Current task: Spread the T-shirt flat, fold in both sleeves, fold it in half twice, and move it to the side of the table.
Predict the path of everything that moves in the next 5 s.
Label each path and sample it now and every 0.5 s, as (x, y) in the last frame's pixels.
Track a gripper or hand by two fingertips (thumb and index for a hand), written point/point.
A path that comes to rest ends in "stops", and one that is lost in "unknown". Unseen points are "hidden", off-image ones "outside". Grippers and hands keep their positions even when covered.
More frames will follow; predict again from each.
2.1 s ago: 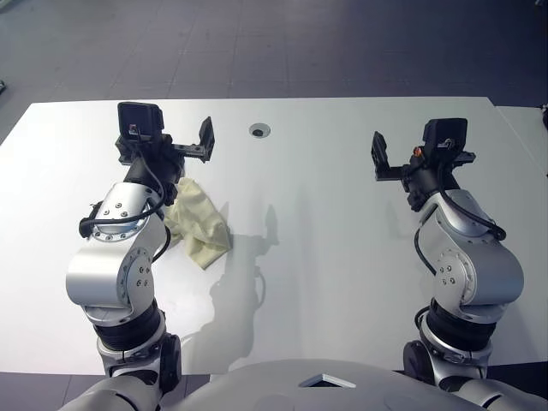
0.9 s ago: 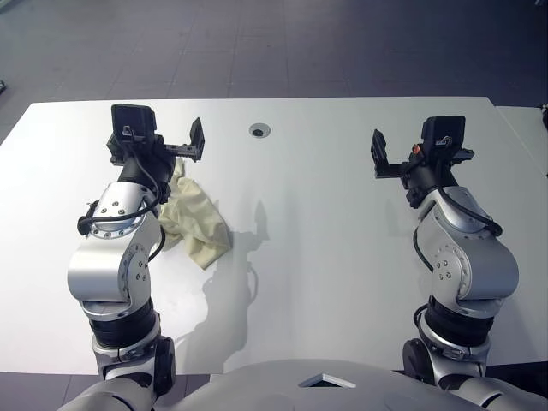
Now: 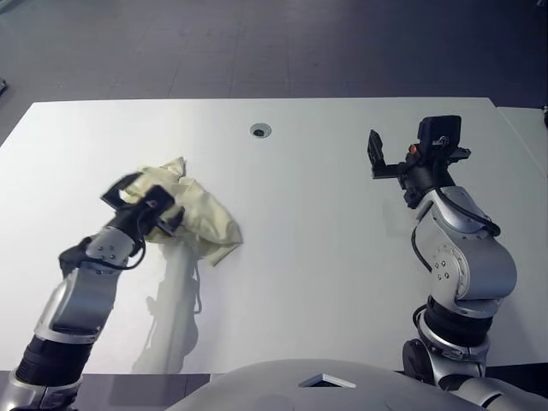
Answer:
pale yellow T-shirt: (183, 211) (227, 234) (247, 237) (247, 238) (247, 239) (245, 239) (246, 237) (253, 234) (261, 218) (270, 199) (276, 126)
left gripper: (141, 173)/(183, 209) (205, 197)/(246, 232) (212, 161)/(262, 184) (221, 169)/(271, 200) (223, 170)/(273, 203) (222, 165)/(266, 203) (215, 170)/(243, 212) (219, 193)/(233, 228) (220, 181)/(227, 203) (221, 159)/(223, 168) outside
right gripper: (372, 129)/(442, 127) (346, 153)/(403, 138) (286, 209)/(314, 164) (276, 220)/(290, 179) (282, 216)/(287, 197) (292, 209)/(293, 203) (299, 199)/(298, 194) (302, 182)/(300, 177) (311, 163)/(310, 158) (321, 143)/(322, 138) outside

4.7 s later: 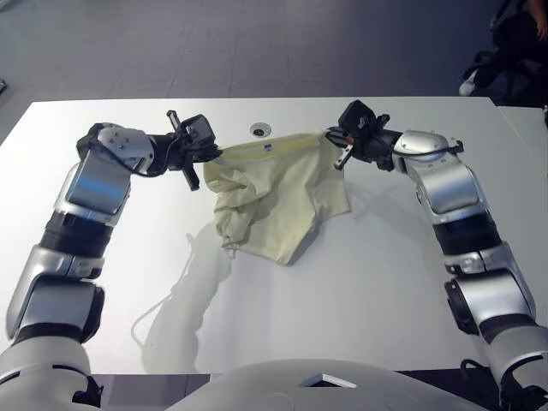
pale yellow T-shirt: (274, 192) (277, 82) (284, 65) (286, 139) (286, 216) (287, 270) (287, 269) (287, 263) (287, 257) (284, 251) (276, 244)
left gripper: (221, 151)/(221, 154) outside (232, 45)/(234, 50) (232, 154)/(232, 159) (234, 260)/(232, 275) (235, 266)/(238, 293) (220, 108)/(260, 137) (217, 118)/(253, 148) (213, 128)/(247, 160) (201, 121)/(239, 150) (178, 87)/(229, 107)
right gripper: (325, 135)/(327, 130) outside (358, 25)/(360, 21) (354, 137)/(356, 133) (361, 259)/(356, 247) (363, 286)/(361, 263) (324, 143)/(359, 114) (332, 147)/(366, 116) (340, 150)/(373, 118) (346, 147)/(384, 118) (351, 135)/(399, 117)
person's hand: (539, 36)/(543, 40) outside outside outside outside (432, 99)/(422, 101) (459, 99)/(448, 102) (476, 99)/(467, 104) (493, 99)/(485, 105) (509, 95)/(505, 102) (524, 86)/(526, 92)

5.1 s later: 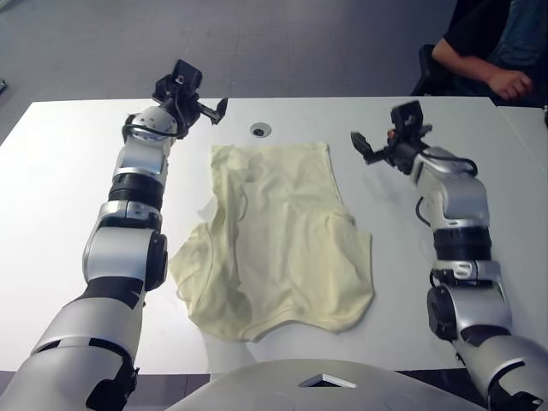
left gripper: (173, 80)/(227, 98) (121, 94)/(186, 100) (79, 107)/(152, 103) (80, 115)/(152, 110) (82, 122)/(152, 118) (85, 129)/(154, 125) (96, 134)/(161, 131) (115, 150)/(176, 149) (161, 244)/(199, 246) (169, 264)/(195, 264) (185, 268)/(197, 269)
right gripper: (352, 133)/(402, 116) (353, 196)/(381, 187) (355, 245)/(365, 242) (361, 240)/(369, 237) (367, 235)/(373, 233) (364, 234)/(367, 231) (324, 241)/(330, 237) (302, 224)/(313, 220) (358, 195)/(370, 194) (355, 192)/(367, 191) (354, 191)/(366, 189)

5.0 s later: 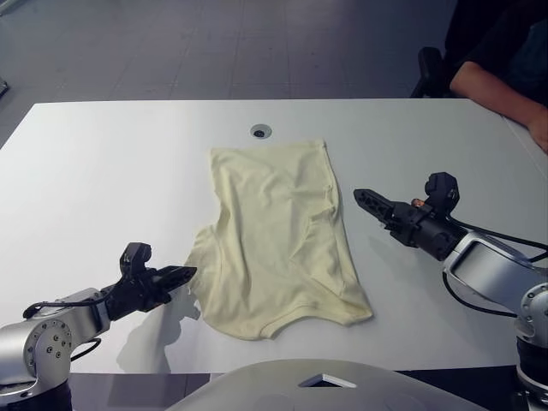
pale yellow T-shirt: (271, 241) (271, 241) (252, 235) (250, 233) (253, 233) (254, 233) (255, 233) stops
left gripper: (185, 268)/(197, 269) (188, 269)/(191, 271) (154, 247)/(157, 250) (167, 221)/(170, 224) (182, 199)/(189, 203) (174, 183)/(189, 193) (167, 168)/(189, 183) (157, 225)/(169, 272) (190, 255)/(186, 302) (198, 273)/(191, 303) (199, 284)/(196, 292)
right gripper: (354, 191)/(366, 189) (354, 189)/(366, 188) (356, 185)/(368, 184) (358, 189)/(370, 188) (355, 199)/(371, 194) (345, 214)/(373, 195) (336, 229)/(375, 196) (332, 307)/(339, 253) (326, 325)/(323, 270) (312, 327)/(308, 273) (310, 320)/(304, 275)

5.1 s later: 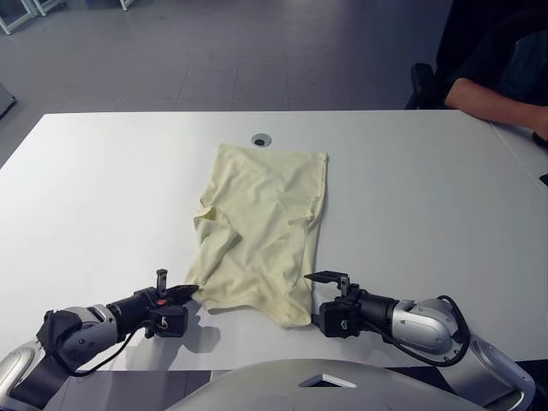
pale yellow T-shirt: (259, 235) (260, 237) (261, 246) (262, 264) (264, 256) (262, 232) (259, 215) (254, 197) (251, 196) (267, 218) (277, 245)
left gripper: (199, 286)/(197, 289) (204, 296)/(203, 300) (214, 319)/(213, 323) (219, 347)/(219, 354) (219, 320)/(220, 326) (221, 232)/(220, 236) (216, 198)/(214, 202) (217, 179)/(215, 182) (243, 206)/(242, 209) (248, 224)/(246, 228) (231, 219)/(230, 223)
right gripper: (310, 318)/(304, 276) (315, 304)/(311, 289) (320, 302)/(317, 298) (338, 328)/(336, 322) (345, 294)/(348, 283) (315, 206)/(319, 197) (296, 167)/(300, 160) (287, 142)/(290, 135) (296, 180)/(299, 173) (312, 231)/(315, 225) (323, 237)/(326, 233)

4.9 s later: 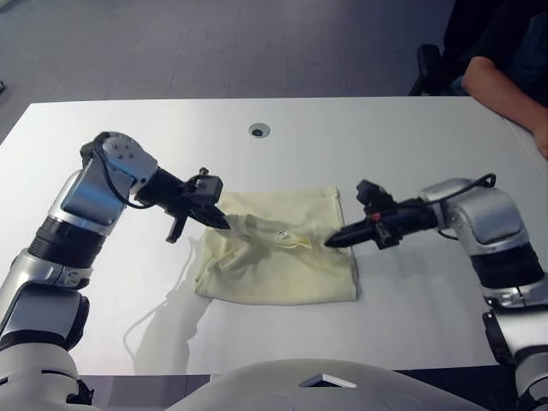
pale yellow T-shirt: (277, 247) (275, 235) (274, 225) (274, 219) (275, 218) (279, 218) (281, 220) (283, 220) (291, 217) (283, 216) (281, 217)
left gripper: (230, 225)/(229, 229) (236, 195)/(234, 199) (237, 181)/(235, 185) (217, 139)/(229, 145) (203, 153)/(242, 170) (197, 170)/(229, 202) (193, 134)/(229, 175) (220, 177)/(243, 221) (224, 177)/(240, 220) (223, 151)/(233, 193) (223, 137)/(240, 189)
right gripper: (325, 245)/(327, 241) (317, 206)/(320, 203) (321, 197)/(323, 193) (321, 173)/(331, 165) (312, 179)/(336, 158) (313, 199)/(340, 170) (319, 169)/(350, 139) (331, 170)/(355, 143) (335, 200)/(349, 162) (308, 225)/(315, 178) (331, 234)/(340, 183)
person's hand: outside outside outside outside (528, 2)/(533, 9) (510, 67)/(509, 75) (524, 89)/(521, 98) (522, 95)/(519, 102) outside outside outside

